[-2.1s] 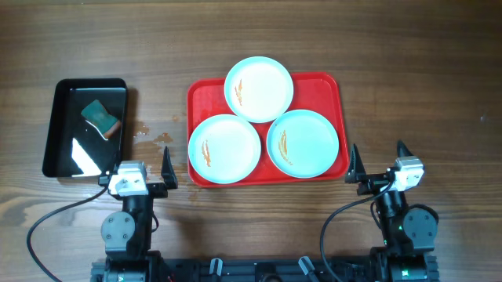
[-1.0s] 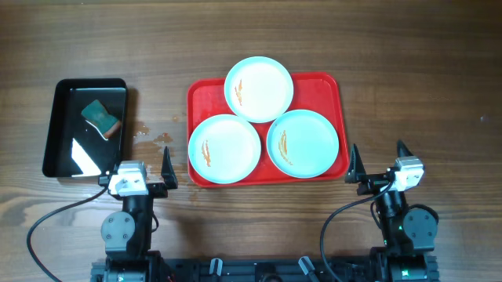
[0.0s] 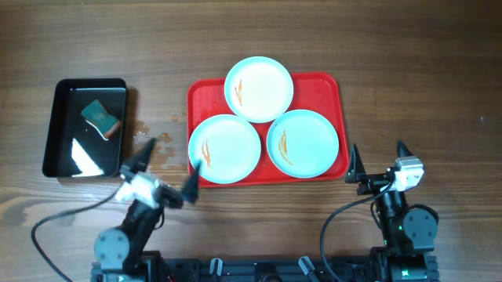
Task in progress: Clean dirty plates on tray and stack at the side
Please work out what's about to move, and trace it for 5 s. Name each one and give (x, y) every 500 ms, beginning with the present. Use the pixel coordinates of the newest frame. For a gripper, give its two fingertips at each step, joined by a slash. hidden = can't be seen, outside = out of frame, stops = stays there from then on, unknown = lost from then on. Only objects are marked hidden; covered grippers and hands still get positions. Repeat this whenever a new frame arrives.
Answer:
green and orange sponge: (101, 119) (101, 119) hidden (101, 119) (101, 119) (101, 119) (101, 119) (102, 120) (102, 118) (99, 112) (98, 109)
robot's left gripper: (158, 142)/(199, 165) (140, 136)/(184, 153) (124, 96)/(167, 91) (87, 93)/(123, 70) (83, 96)/(109, 75) (88, 112)/(108, 94) (92, 123)/(110, 106) (99, 124)/(109, 115) (104, 120)/(104, 120) (90, 103)/(90, 103) (100, 115)/(100, 115)

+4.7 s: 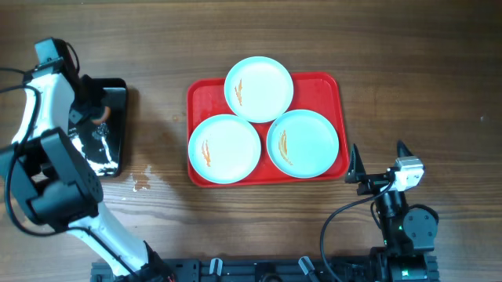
green and orange sponge: (96, 108) (99, 109) (89, 99) (80, 89) (70, 79) (64, 82) (54, 82) (42, 76) (25, 66) (37, 76) (56, 90)
robot's left gripper: (94, 106)/(94, 106) (96, 103)/(96, 103) (100, 114)/(100, 113) (70, 88)/(70, 88) (72, 78)/(72, 78) (67, 85)/(67, 85) (53, 81)/(53, 81) (54, 89)/(54, 89) (31, 72)/(31, 72) (72, 103)/(72, 103) (31, 68)/(31, 68)

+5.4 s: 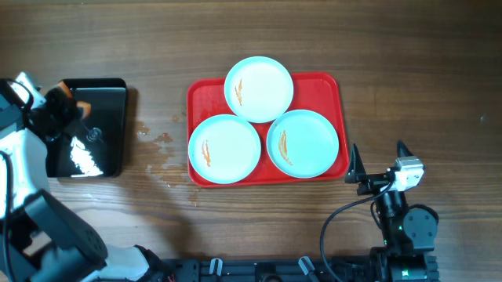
green and orange sponge: (71, 102) (66, 102) (57, 98) (44, 85) (62, 94) (60, 89) (49, 78) (66, 84) (91, 84) (132, 90) (174, 97)
robot's left gripper: (72, 101)/(72, 100) (30, 80)/(30, 80) (44, 86)/(44, 86) (67, 101)/(67, 101) (38, 76)/(38, 76) (68, 84)/(68, 84) (74, 102)/(74, 102) (42, 68)/(42, 68) (80, 64)/(80, 64) (99, 72)/(100, 72) (161, 96)/(161, 96)
robot's right gripper: (355, 146)/(397, 142) (355, 145)/(397, 142) (355, 145)/(397, 142) (355, 145)/(397, 142) (355, 146)/(397, 142) (355, 146)/(397, 142) (355, 145)/(397, 142) (355, 146)/(397, 142) (355, 146)/(397, 142) (355, 145)/(397, 142) (367, 144)/(379, 136)

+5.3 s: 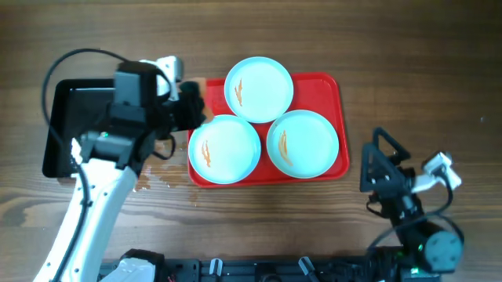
green and orange sponge: (198, 100) (204, 99) (207, 102) (200, 125) (198, 129) (198, 129) (198, 129) (200, 133) (206, 136) (214, 139) (220, 140)
robot's left gripper: (200, 102)/(200, 102) (208, 103)/(208, 103) (212, 103)/(212, 103) (198, 125)/(198, 125) (195, 125)/(195, 125) (195, 125)/(195, 125) (195, 126)/(195, 126) (197, 131)/(197, 131) (200, 137)/(200, 137) (216, 140)/(216, 140) (223, 137)/(223, 137)
robot's right gripper: (367, 142)/(378, 128) (310, 96)/(339, 89) (251, 111)/(284, 105) (224, 144)/(255, 139) (240, 124)/(265, 122) (247, 124)/(267, 122) (249, 131)/(260, 129) (255, 135)/(258, 134) (253, 136)/(259, 136) (257, 137)/(257, 137) (258, 137)/(258, 137)

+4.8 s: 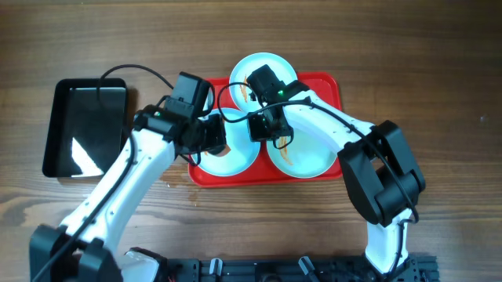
green and orange sponge: (218, 140) (218, 140) (216, 141) (214, 142) (215, 145) (215, 148) (211, 151) (218, 134) (224, 133) (223, 146) (221, 156)
robot's left gripper: (219, 138)/(219, 138) (230, 142)/(231, 142) (229, 144)/(229, 144) (219, 139)/(219, 139) (228, 134)/(228, 134) (221, 143)/(221, 142) (205, 149)/(205, 149) (217, 128)/(217, 128) (226, 130)/(226, 130) (216, 140)/(216, 140) (224, 159)/(224, 158)

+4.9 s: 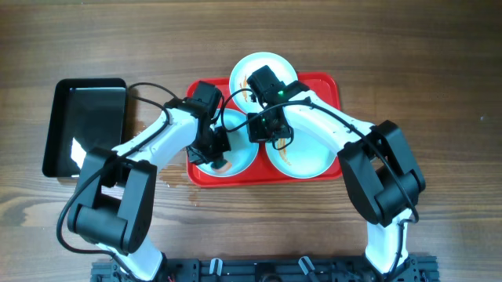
green and orange sponge: (220, 157) (222, 150) (215, 145) (205, 149) (217, 140) (210, 143) (203, 146) (203, 144) (213, 137) (212, 141) (208, 148)
robot's left gripper: (222, 157)/(222, 157) (222, 148)/(222, 148) (209, 144)/(209, 144) (200, 152)/(200, 152) (223, 133)/(223, 133) (222, 135)/(222, 135) (203, 144)/(203, 144) (204, 144)/(204, 144) (214, 134)/(214, 134) (220, 132)/(220, 132) (208, 141)/(208, 141)

